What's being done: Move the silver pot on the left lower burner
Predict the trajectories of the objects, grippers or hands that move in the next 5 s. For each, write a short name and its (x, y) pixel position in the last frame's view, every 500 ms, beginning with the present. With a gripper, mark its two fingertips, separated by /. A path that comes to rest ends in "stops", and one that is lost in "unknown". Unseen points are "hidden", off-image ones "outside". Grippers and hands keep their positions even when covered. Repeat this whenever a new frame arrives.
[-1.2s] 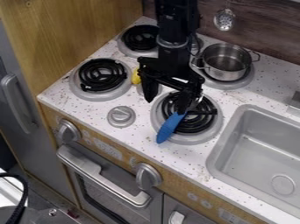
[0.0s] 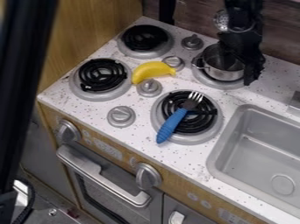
silver pot: (226, 62) (226, 62) (225, 63) (225, 68) (224, 73) (224, 75) (224, 75) (229, 73) (227, 74) (221, 73) (212, 64)
black robot gripper: (224, 68)/(247, 85) (229, 67)/(249, 84) (224, 72)/(242, 93) (212, 58)/(230, 75) (201, 43)/(218, 57) (208, 57)/(226, 69) (227, 89)/(249, 102) (231, 94)/(251, 105) (236, 95)/(244, 101) (234, 88)/(241, 94) (228, 74)/(234, 79)

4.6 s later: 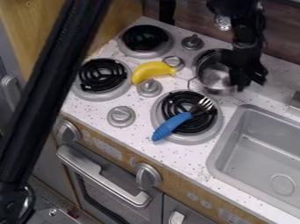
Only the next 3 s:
silver pot: (220, 72) (210, 62) (165, 44) (125, 49) (103, 62) (97, 72) (99, 76)
black robot gripper: (233, 86)/(240, 92) (227, 71)/(233, 76) (182, 47)/(187, 51) (142, 51)/(148, 54) (119, 64)/(125, 67) (114, 76)/(124, 80) (117, 81)/(130, 87)

